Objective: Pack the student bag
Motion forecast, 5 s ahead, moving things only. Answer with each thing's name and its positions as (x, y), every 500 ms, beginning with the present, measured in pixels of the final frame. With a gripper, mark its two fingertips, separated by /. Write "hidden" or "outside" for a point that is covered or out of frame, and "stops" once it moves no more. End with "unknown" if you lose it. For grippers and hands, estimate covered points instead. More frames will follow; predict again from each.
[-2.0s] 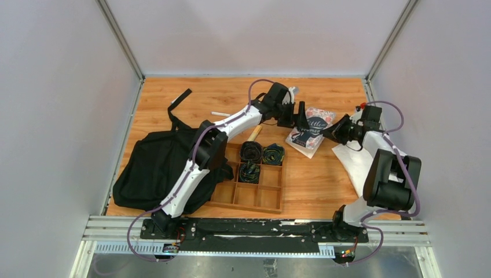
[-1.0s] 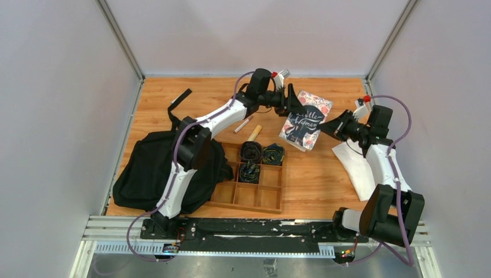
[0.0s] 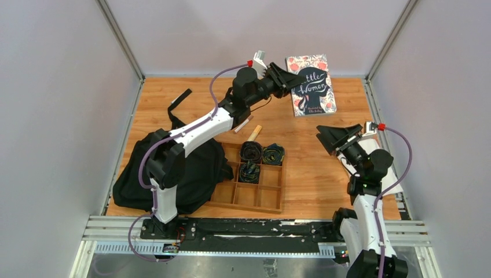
floral Little Women book: (311, 85) (314, 88) (311, 90) (296, 103) (274, 120) (267, 126) (269, 116) (269, 112) (280, 122) (291, 133) (288, 136)
robot's left gripper: (304, 81)/(306, 78) (307, 84)/(309, 81) (305, 87)/(307, 83) (239, 85)/(242, 76) (243, 115)/(250, 113) (253, 125)/(253, 125) (254, 116)/(255, 115) (254, 114)/(255, 113) (217, 125)/(232, 126) (201, 166)/(219, 171) (204, 170)/(208, 171)
robot's right gripper: (319, 125)/(318, 133) (310, 114)/(309, 120) (312, 102)/(311, 104) (303, 112)/(303, 113) (285, 132)/(285, 132) (279, 137)/(279, 136) (279, 131)/(279, 136) (282, 122)/(280, 124) (293, 129)/(293, 131) (299, 139)/(300, 141) (298, 141)/(300, 143)

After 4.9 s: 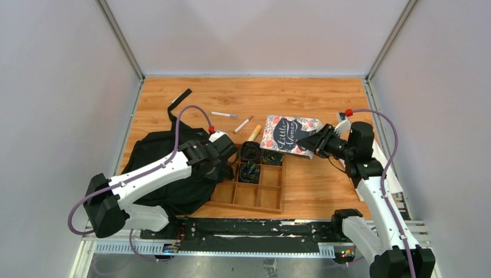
floral Little Women book: (291, 136) (267, 136) (209, 151) (192, 150) (182, 157) (178, 160) (178, 160) (178, 160) hidden hidden hidden
robot's left gripper: (203, 170)/(212, 172) (179, 140)/(179, 140) (161, 133)/(161, 133) (165, 137)/(165, 137) (168, 139)/(168, 139) (167, 139)/(167, 139) (169, 138)/(169, 138) (169, 138)/(169, 138) (170, 139)/(170, 139) (176, 142)/(176, 142) (199, 150)/(199, 150)
robot's right gripper: (298, 141)/(300, 143) (278, 141)/(279, 142) (220, 154)/(222, 155) (189, 159)/(192, 160) (170, 162)/(185, 165) (177, 173)/(195, 171) (184, 173)/(200, 169) (183, 177)/(194, 174) (168, 174)/(177, 172) (215, 166)/(227, 160) (271, 146)/(286, 146)

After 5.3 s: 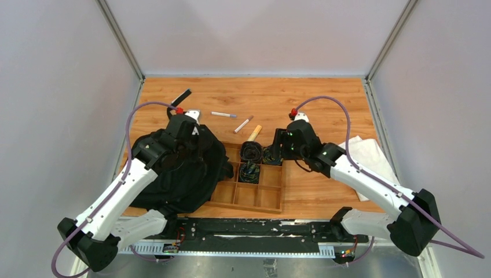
pale yellow highlighter: (255, 133) (255, 133) (255, 133) (261, 131) (279, 131) (294, 140) (295, 143) (295, 145) (297, 147) (298, 147) (299, 144)
robot's left gripper: (201, 153)/(201, 153) (207, 168)/(207, 168) (187, 151)/(209, 151) (184, 145)/(208, 144) (179, 147)/(203, 145) (155, 159)/(176, 149) (179, 160)/(186, 156) (190, 161)/(205, 158) (179, 141)/(200, 140) (182, 143)/(205, 143) (156, 136)/(180, 131)
robot's right gripper: (271, 149)/(285, 150) (259, 134)/(272, 134) (251, 133)/(266, 134) (257, 133)/(258, 133) (283, 122)/(285, 122) (297, 136)/(299, 136) (297, 135)/(299, 135) (295, 138)/(297, 139) (298, 139)/(301, 139) (296, 133)/(310, 134) (229, 159)/(245, 157)

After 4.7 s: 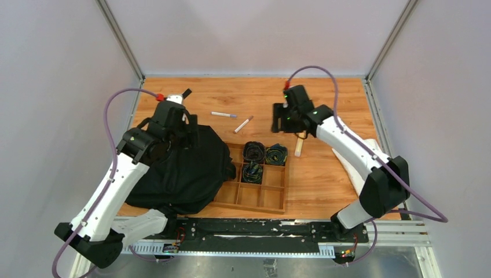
black backpack: (176, 168) (173, 167) (169, 166) (154, 158) (168, 163) (183, 168) (189, 169) (192, 170) (187, 169) stops
robot's left gripper: (173, 140)/(196, 139) (156, 138)/(180, 134) (155, 141)/(179, 136) (123, 130)/(150, 122) (138, 137)/(164, 131) (159, 159)/(180, 156) (163, 164)/(182, 160) (175, 165)/(194, 163) (172, 163)/(184, 162) (161, 155)/(178, 153) (160, 158)/(177, 159)
robot's right gripper: (272, 130)/(286, 129) (217, 169)/(231, 168) (209, 170)/(210, 170) (171, 159)/(172, 158) (208, 171)/(209, 170) (232, 171)/(245, 165) (238, 160)/(251, 154) stops

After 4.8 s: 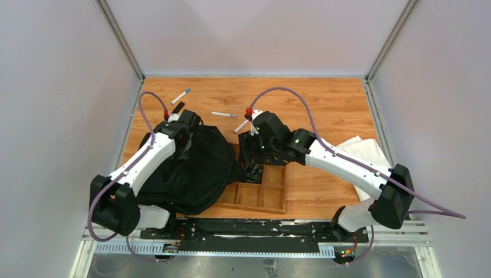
black backpack: (185, 169) (184, 169) (183, 169) (182, 169) (182, 169) (179, 167) (189, 158) (195, 159) stops
robot's left gripper: (158, 158)/(175, 157) (161, 157)/(182, 158) (159, 156)/(181, 159) (163, 158)/(181, 159) (167, 158)/(185, 158) (167, 157)/(187, 157) (175, 142)/(196, 141) (179, 145)/(201, 144) (169, 144)/(191, 141) (163, 154)/(185, 148) (159, 157)/(180, 149)
robot's right gripper: (239, 159)/(252, 154) (239, 160)/(252, 155) (240, 161)/(253, 156) (232, 161)/(247, 156) (217, 172)/(230, 170) (218, 167)/(218, 167) (224, 147)/(224, 147) (242, 165)/(243, 164) (244, 154)/(255, 148) (209, 143)/(211, 142) (197, 157)/(199, 156)

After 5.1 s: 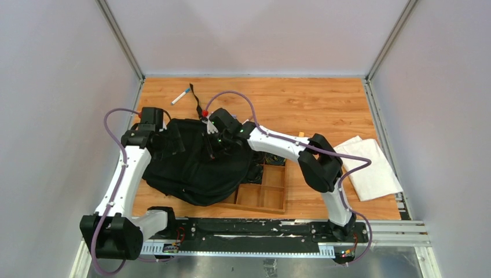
robot's left gripper: (162, 159)/(182, 151) (160, 159)/(181, 150) (154, 155)/(175, 146) (167, 156)/(189, 153) (170, 152)/(182, 151) (177, 145)/(177, 145) (177, 153)/(177, 153) (177, 154)/(177, 154) (171, 152)/(171, 152) (177, 155)/(177, 155) (180, 152)/(180, 152)
robot's right gripper: (202, 161)/(204, 160) (196, 146)/(199, 145) (196, 159)/(200, 159) (201, 157)/(205, 157) (201, 158)/(205, 157) (206, 154)/(211, 153) (234, 138)/(248, 136) (238, 148)/(238, 148) (228, 160)/(228, 160) (259, 139)/(271, 137) (296, 142)/(309, 144)

